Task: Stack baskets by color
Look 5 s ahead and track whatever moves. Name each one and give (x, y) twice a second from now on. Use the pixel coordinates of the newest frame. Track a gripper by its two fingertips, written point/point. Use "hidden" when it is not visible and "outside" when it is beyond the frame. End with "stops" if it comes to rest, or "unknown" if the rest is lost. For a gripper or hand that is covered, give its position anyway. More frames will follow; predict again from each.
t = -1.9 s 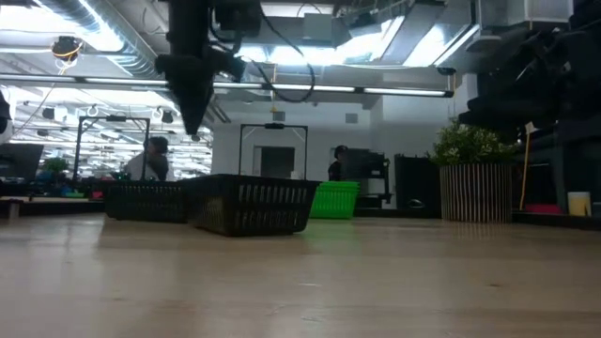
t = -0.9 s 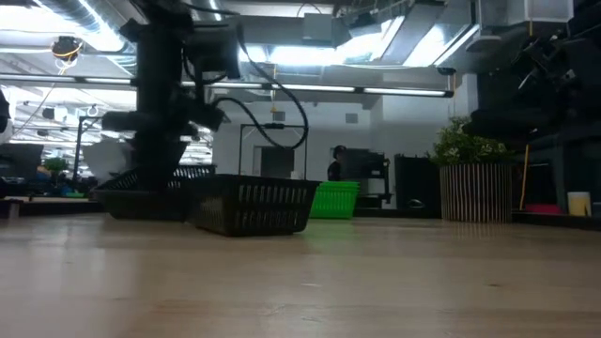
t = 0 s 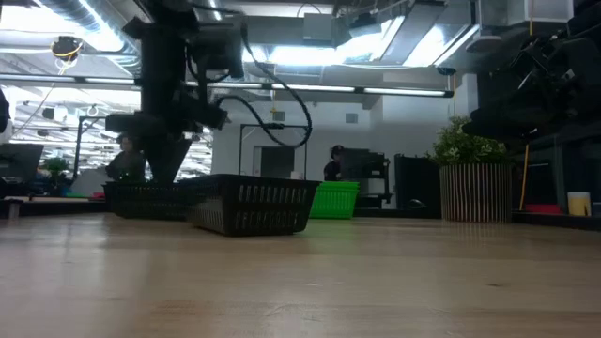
black plastic basket: (157, 200) (157, 200) (150, 158) (151, 142) (156, 143) (152, 156) (150, 168) (149, 176) (148, 184) (144, 194) (144, 196)
robot's left gripper: (171, 184)/(166, 187) (171, 204)/(170, 204) (163, 167)/(163, 167) (150, 139)/(150, 139) (177, 144)/(177, 144) (178, 167)/(178, 167) (156, 168)/(155, 168) (160, 167)/(158, 168) (159, 167)/(155, 169) (157, 162)/(153, 165) (195, 167)/(193, 166)

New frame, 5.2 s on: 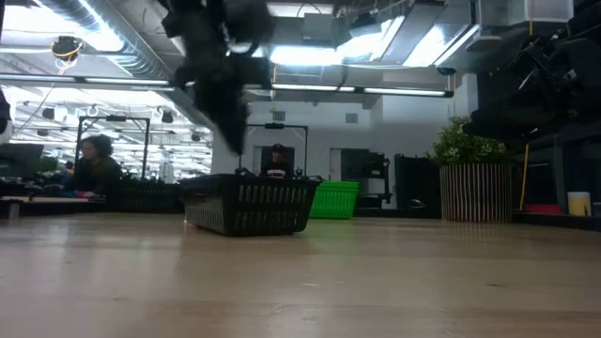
black plastic basket: (250, 205) (250, 205) (241, 205) (241, 205) (241, 205) (221, 170) (196, 126) (168, 110) (157, 140) (152, 165) (148, 181)
robot's left gripper: (241, 153)/(237, 151) (248, 140)/(230, 138) (235, 196)/(216, 201) (196, 159)/(176, 160) (196, 167)/(175, 169) (202, 207)/(179, 211) (197, 158)/(197, 158) (163, 107)/(163, 107) (157, 142)/(157, 142) (148, 173)/(148, 173) (142, 170)/(140, 171)

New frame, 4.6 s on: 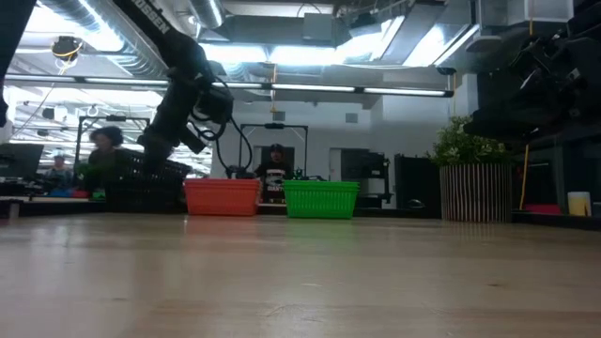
black plastic basket: (151, 170) (147, 184) (144, 194) stops
stack of orange baskets: (222, 197) (222, 197) (222, 197) (222, 197) (223, 197) (228, 196) (235, 197) stops
robot's left gripper: (147, 172)/(147, 172) (140, 169)/(137, 171) (143, 155)/(142, 156) (205, 163)/(203, 165) (233, 182)/(232, 184) (264, 188)/(264, 190) (249, 164)/(249, 166) (227, 187)/(227, 187) (233, 189)/(233, 190) (230, 191)/(230, 191) (206, 147)/(204, 146)
robot's right gripper: (472, 123)/(463, 135) (473, 123)/(464, 135) (470, 110)/(461, 125) (448, 64)/(443, 79) (440, 82)/(436, 96) (441, 82)/(437, 96) (442, 86)/(438, 99) (443, 91)/(439, 104) (443, 90)/(439, 103) (445, 89)/(439, 102) (419, 57)/(417, 69)

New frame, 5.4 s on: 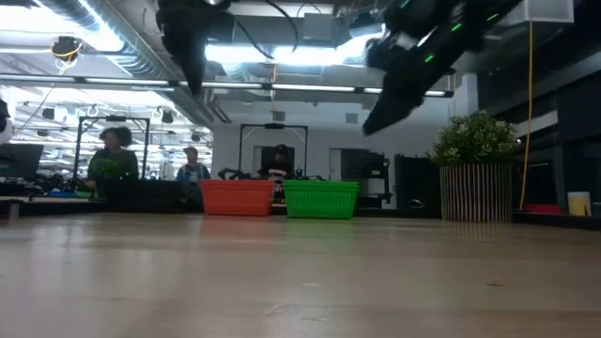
robot's left gripper: (199, 95)/(198, 94) (189, 103)/(188, 102) (163, 127)/(162, 127) (167, 128)/(165, 127) (166, 127)/(165, 126) (154, 142)/(154, 142) (131, 183)/(133, 183) (130, 190)/(130, 190) (130, 186)/(130, 186) (135, 192)/(136, 192) (119, 187)/(119, 187)
robot's right gripper: (365, 130)/(365, 135) (314, 186)/(315, 188) (316, 194)/(318, 194) (317, 192)/(319, 192) (321, 170)/(324, 176) (353, 145)/(355, 154) (386, 128)/(388, 138) (388, 107)/(389, 119) stops

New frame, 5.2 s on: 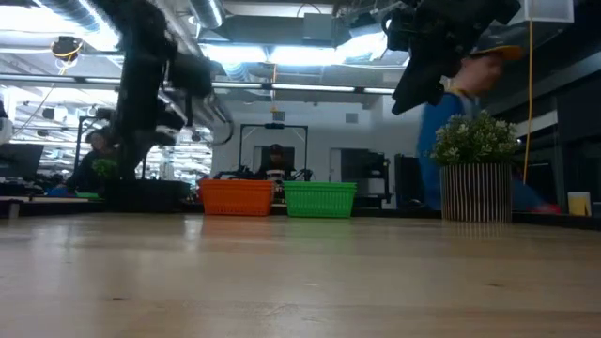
robot's left gripper: (128, 174)/(128, 174) (144, 125)/(145, 125) (167, 127)/(167, 127) (159, 120)/(159, 120) (152, 105)/(152, 105) stops
robot's right gripper: (393, 104)/(392, 117) (419, 122)/(417, 129) (424, 119)/(424, 125) (426, 95)/(427, 99) (454, 79)/(451, 90) (484, 61)/(467, 73) (493, 95)/(474, 105) (527, 72)/(495, 82) (516, 58)/(489, 68) (506, 69)/(484, 81) (506, 69)/(484, 81)

